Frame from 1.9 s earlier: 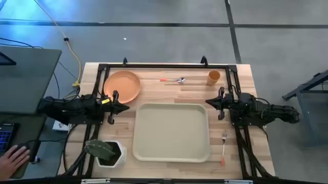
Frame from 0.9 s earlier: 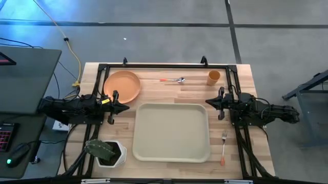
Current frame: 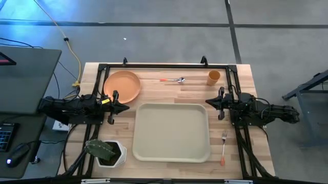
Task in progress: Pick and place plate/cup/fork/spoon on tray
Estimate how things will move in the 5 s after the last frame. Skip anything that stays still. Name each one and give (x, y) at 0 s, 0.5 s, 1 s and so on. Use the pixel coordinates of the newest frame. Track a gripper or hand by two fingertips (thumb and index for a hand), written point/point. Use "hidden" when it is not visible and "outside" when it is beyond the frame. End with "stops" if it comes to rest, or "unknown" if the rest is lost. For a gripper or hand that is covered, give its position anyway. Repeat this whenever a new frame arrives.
human hand: outside outside outside outside outside outside (15, 173)/(9, 156) (24, 162)/(20, 149) (25, 158)/(23, 147) stops

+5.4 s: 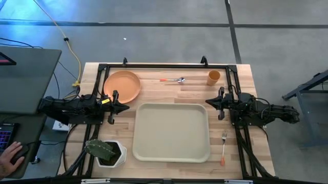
robot's left gripper: (129, 108)/(129, 108) (129, 108)/(129, 108) (129, 108)/(129, 108) (129, 108)/(129, 108) (129, 108)/(129, 108) (126, 101)/(126, 101) (125, 78)/(125, 78) (134, 81)/(136, 83) (136, 86)/(142, 91) (133, 93)/(138, 98) (130, 95)/(135, 100)

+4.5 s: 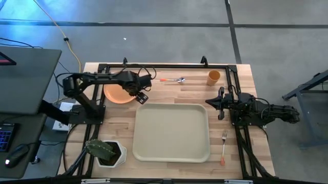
orange plate: (122, 87) (122, 87) (122, 87) (122, 86) (131, 85) (153, 100) (174, 116) (173, 132) stops
robot's left gripper: (133, 93)/(138, 98) (130, 95)/(135, 100) (129, 98)/(133, 102) (131, 100)/(131, 100) (138, 89)/(138, 89) (154, 97)/(154, 97) (159, 130)/(159, 130) (158, 146)/(158, 146) (158, 148)/(157, 148) (158, 147)/(156, 150) (161, 137)/(157, 145)

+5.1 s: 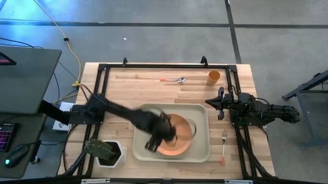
robot's left gripper: (165, 130)/(161, 139) (159, 95)/(159, 103) (151, 84)/(151, 91) (151, 84)/(152, 90) (151, 82)/(152, 89) (148, 79)/(148, 86) (148, 77)/(148, 84) stops
robot's right gripper: (205, 101)/(205, 101) (205, 101)/(205, 101) (205, 101)/(205, 101) (206, 100)/(206, 100) (227, 79)/(227, 79) (209, 74)/(210, 73) (210, 76)/(212, 74) (212, 78)/(218, 76) (208, 81)/(213, 78) (209, 82)/(211, 81) (208, 78)/(208, 77)

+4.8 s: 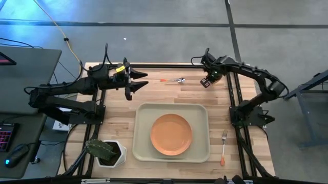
orange cup: (213, 78) (206, 85) (198, 91) hidden hidden hidden hidden hidden hidden hidden (198, 113)
robot's right gripper: (210, 81)/(210, 80) (204, 78)/(204, 78) (200, 96)/(200, 96) (199, 116)/(199, 116) (197, 116)/(197, 116) (196, 116)/(196, 116) (195, 117)/(195, 116) (193, 120)/(197, 116) (193, 120)/(197, 115) (195, 119)/(198, 114) (193, 107)/(195, 103)

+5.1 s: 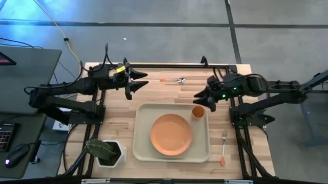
robot's right gripper: (193, 102)/(194, 97) (194, 111)/(193, 106) (203, 131)/(204, 130) (205, 141)/(205, 141) (197, 136)/(197, 136) (192, 136)/(192, 136) (187, 134)/(187, 134) (214, 131)/(214, 131) (228, 131)/(231, 130) (227, 132)/(235, 130) (221, 146)/(228, 145)

